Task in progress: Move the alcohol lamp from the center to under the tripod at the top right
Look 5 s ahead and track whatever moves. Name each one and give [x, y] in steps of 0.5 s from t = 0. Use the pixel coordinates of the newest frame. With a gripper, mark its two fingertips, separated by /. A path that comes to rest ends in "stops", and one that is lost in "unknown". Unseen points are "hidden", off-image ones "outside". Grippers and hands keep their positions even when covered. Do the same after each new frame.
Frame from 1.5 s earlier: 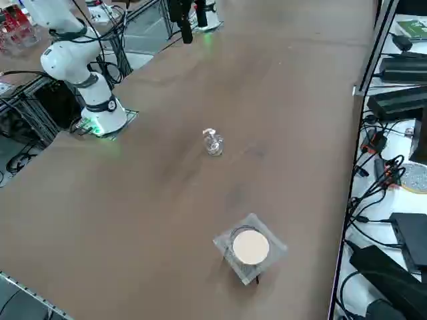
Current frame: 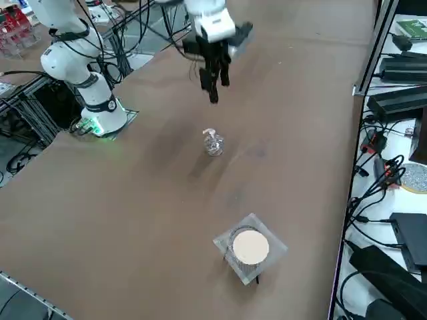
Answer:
clear glass alcohol lamp: [213, 143] [213, 143] [213, 143] [213, 143] [213, 143] [213, 143] [213, 144] [215, 145] [219, 146] [223, 165] [227, 190]
gripper: [214, 102]/[226, 86] [214, 130]/[224, 114] [216, 139]/[224, 124] [214, 142]/[222, 128] [213, 143]/[219, 131] [212, 143]/[217, 134] [213, 141]/[215, 136] [213, 140]/[215, 135] [218, 140]/[221, 135] [218, 168]/[223, 162] [217, 202]/[223, 196]

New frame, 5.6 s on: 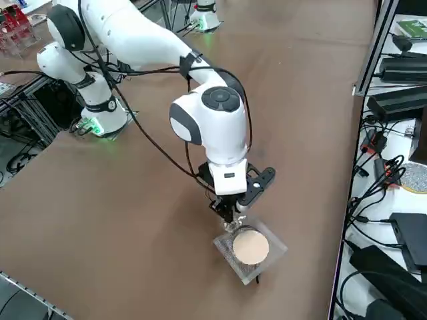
clear glass alcohol lamp: [232, 221] [232, 223] [231, 224] [231, 225] [231, 225] [231, 225] [231, 225] [231, 225] [234, 231] [239, 238] [243, 246]
gripper: [230, 219]/[236, 212] [228, 223]/[234, 216] [225, 225]/[238, 211] [226, 207]/[245, 187] [216, 200]/[233, 182] [212, 211]/[224, 200] [215, 222]/[224, 214] [219, 228]/[224, 223] [230, 234]/[230, 234] [237, 234]/[237, 234] [244, 240]/[245, 240]

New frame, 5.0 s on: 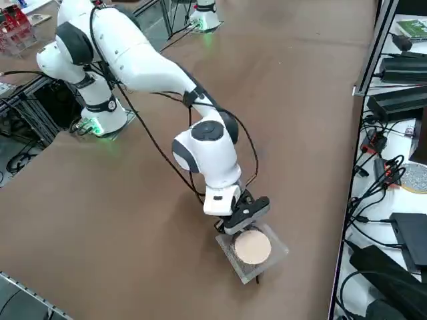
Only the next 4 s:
clear glass alcohol lamp: [243, 246] [246, 252] [248, 259] stops
gripper: [244, 240]/[245, 240] [247, 246]/[247, 245] [249, 252]/[250, 251] [251, 249]/[253, 248] [245, 216]/[249, 214] [231, 151]/[247, 140] [219, 92]/[237, 73] [215, 54]/[230, 37] [194, 45]/[209, 28]

